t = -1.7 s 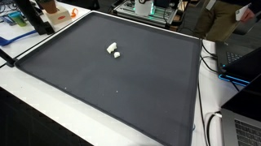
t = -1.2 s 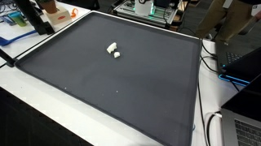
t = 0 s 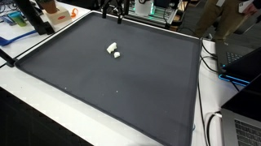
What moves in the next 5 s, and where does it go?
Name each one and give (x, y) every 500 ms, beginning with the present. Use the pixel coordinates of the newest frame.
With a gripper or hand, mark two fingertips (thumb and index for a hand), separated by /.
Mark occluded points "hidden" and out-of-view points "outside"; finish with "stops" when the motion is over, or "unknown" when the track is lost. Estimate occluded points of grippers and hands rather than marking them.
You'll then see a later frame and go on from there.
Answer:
gripper: (105, 19)/(119, 24) (105, 22)/(118, 27) (108, 23)/(122, 28) (108, 21)/(122, 27) (108, 21)/(122, 27) (111, 23)/(125, 29) (109, 25)/(124, 30) (108, 31)/(122, 36) (110, 37)/(124, 43) stops

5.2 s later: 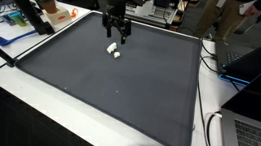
gripper: (109, 38)/(123, 44) (102, 31)/(116, 38) (101, 28)/(115, 35) (97, 27)/(110, 32) (87, 29)/(97, 35) (87, 29)/(98, 35) (86, 29)/(96, 36) (84, 33)/(94, 41) (87, 37)/(97, 45) (94, 42)/(106, 50) (97, 42)/(109, 51)

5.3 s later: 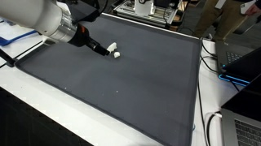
white dough scraper with markers: (249, 8) (249, 10) (247, 12) (252, 14) hidden (237, 12) (183, 2) (131, 11) (125, 11) (127, 11) (128, 11)
hand on the left: (245, 14)/(248, 15) (246, 16)/(248, 19) (242, 17)/(244, 20) (248, 21)/(251, 22) outside (232, 19)/(235, 22) (187, 6)/(184, 11) (140, 17)/(137, 23) (136, 16)/(133, 21) (157, 11)/(157, 16) (209, 12)/(210, 16)
gripper: (96, 44)/(108, 53) (94, 33)/(106, 42) (101, 27)/(114, 35) (111, 19)/(124, 25) (111, 18)/(125, 24) (116, 17)/(130, 22) (118, 8)/(133, 13) (121, 6)/(136, 10) (126, 7)/(135, 9) (130, 8)/(131, 8) (130, 8)/(131, 8)

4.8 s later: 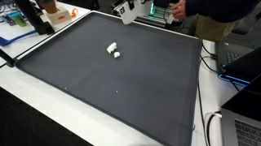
white dough scraper with markers: (128, 11) (128, 12) (128, 14) (123, 15) (118, 16) (114, 19) (113, 26) (112, 33) (112, 36) (112, 34) (112, 33)
hand on the left: (170, 8)/(172, 13) (242, 2)/(245, 4) outside outside outside outside outside outside outside outside outside
gripper: (130, 8)/(131, 8) (130, 8)/(131, 8) (129, 12)/(129, 12) (128, 18)/(129, 18) (118, 13)/(117, 14) (114, 20)/(114, 20) (115, 31)/(115, 31) (112, 36)/(112, 36) stops

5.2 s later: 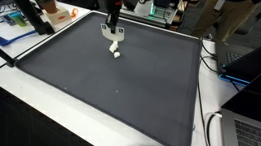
large white dough piece: (114, 47) (120, 45) (126, 43) (131, 42) (131, 42) (131, 42) (131, 40) (131, 41) (133, 43) stops
white dough scraper with markers: (113, 32) (116, 31) (120, 29) (125, 28) (129, 27) (130, 30) (129, 34) (128, 34) (128, 27) (129, 29) (131, 30)
gripper: (113, 32)/(113, 33) (115, 26)/(115, 26) (116, 30)/(116, 30) (126, 26)/(126, 27) (129, 26)/(130, 26) (130, 29)/(131, 30) (129, 34)/(129, 35) (128, 34)/(128, 34) (129, 25)/(130, 26) (130, 27)/(130, 28) (132, 29)/(132, 29)

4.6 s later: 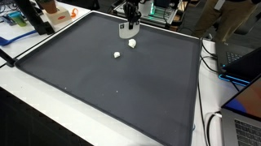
white dough scraper with markers: (129, 30) (131, 30) (131, 31) (131, 34) (128, 34) (128, 35) (131, 35) (135, 31) (144, 13) hidden hidden
hand on the left: outside outside outside outside outside outside outside outside outside (218, 1)/(217, 4) (177, 1)/(175, 4)
hand on the right: outside outside outside outside outside outside (254, 144)/(250, 138) (255, 144)/(247, 133) outside outside outside
gripper: (130, 28)/(130, 29) (132, 29)/(132, 29) (132, 29)/(132, 30) (132, 34)/(132, 34) (129, 34)/(129, 34) (129, 34)/(129, 35) (132, 35)/(132, 35) (140, 33)/(140, 33) (145, 12)/(145, 12) outside outside

